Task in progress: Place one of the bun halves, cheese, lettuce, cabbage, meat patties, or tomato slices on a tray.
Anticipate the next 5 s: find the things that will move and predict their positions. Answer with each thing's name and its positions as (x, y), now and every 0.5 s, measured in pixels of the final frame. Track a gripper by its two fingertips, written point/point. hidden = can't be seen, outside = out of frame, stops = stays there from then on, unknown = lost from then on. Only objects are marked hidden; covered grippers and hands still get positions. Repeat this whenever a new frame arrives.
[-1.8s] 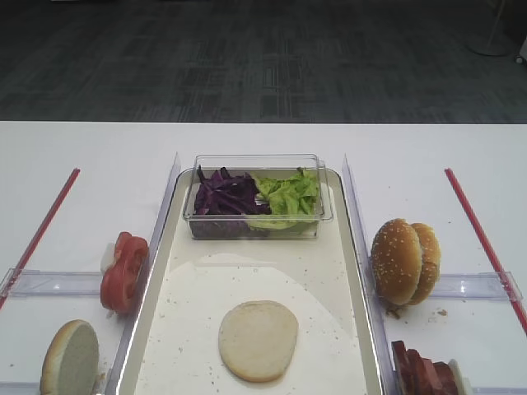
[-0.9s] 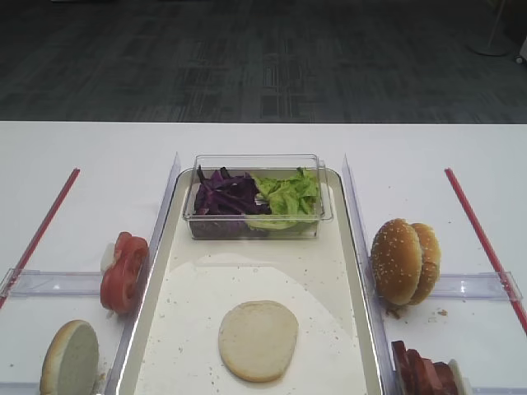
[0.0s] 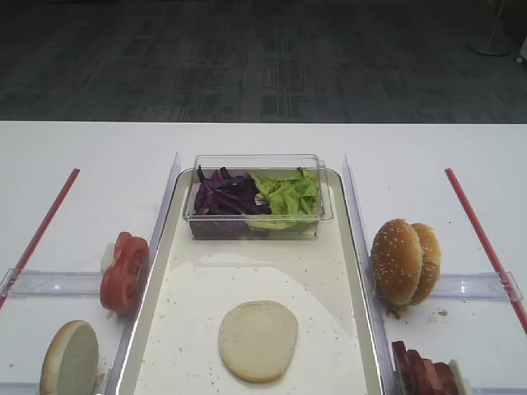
black robot gripper: outside outside outside (484, 225)/(525, 225) (452, 187)/(519, 187) (433, 167)/(501, 168) (392, 168)/(457, 166) (316, 177)/(378, 172) (265, 184)/(329, 179) (253, 185)/(316, 180) (258, 199)/(308, 194)

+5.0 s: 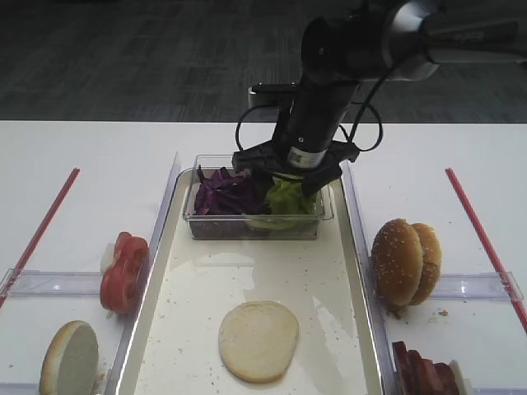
green lettuce leaf: (287, 194) (287, 196) (289, 197) (291, 196) (292, 191) (293, 185) (294, 179) (294, 172) (273, 186) (258, 196) (229, 217)
black robot gripper: (259, 201)/(307, 196) (262, 207)/(304, 202) (271, 210)/(295, 207) (279, 205)/(286, 203) (280, 194)/(287, 193) (282, 185)/(288, 185) (284, 177)/(290, 176) (286, 171)/(291, 171) (265, 186)/(270, 185) (249, 197)/(255, 195) (220, 218)/(226, 215)

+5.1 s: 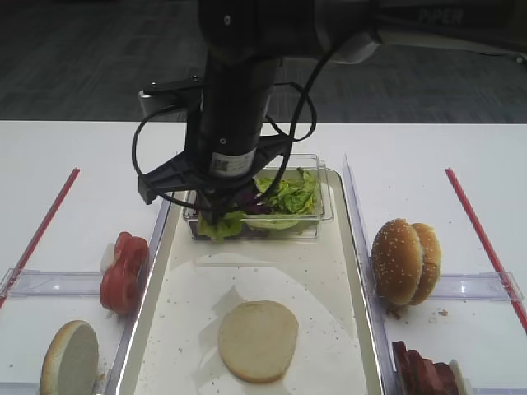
green lettuce leaf: (220, 224) (211, 240) (202, 257) (199, 275) (223, 299) (247, 323) (255, 323) (263, 322) (270, 322) (267, 328) (264, 335)
black robot gripper: (212, 224)/(217, 221) (201, 242)/(207, 240) (191, 261)/(197, 258) (187, 280)/(194, 277) (209, 303)/(216, 300) (231, 327)/(238, 322) (239, 327)/(247, 323) (248, 327)/(255, 323) (254, 327)/(263, 323) (248, 329)/(267, 318) (243, 331)/(272, 313)

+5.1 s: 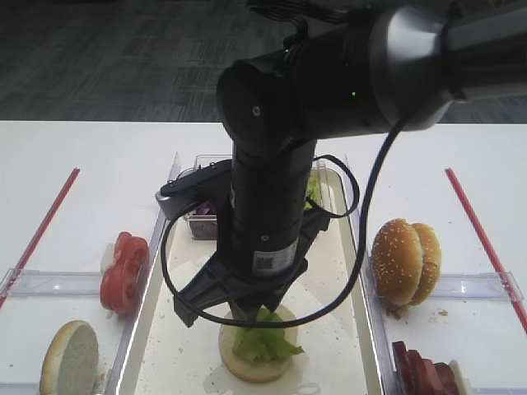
black robot gripper: (242, 332)/(273, 312) (232, 341)/(283, 304) (222, 350)/(292, 295) (220, 346)/(291, 292) (218, 341)/(289, 289) (199, 274)/(276, 223) (253, 209)/(326, 177) (409, 136)/(486, 135) (474, 124)/(525, 124) (498, 177)/(525, 177) outside

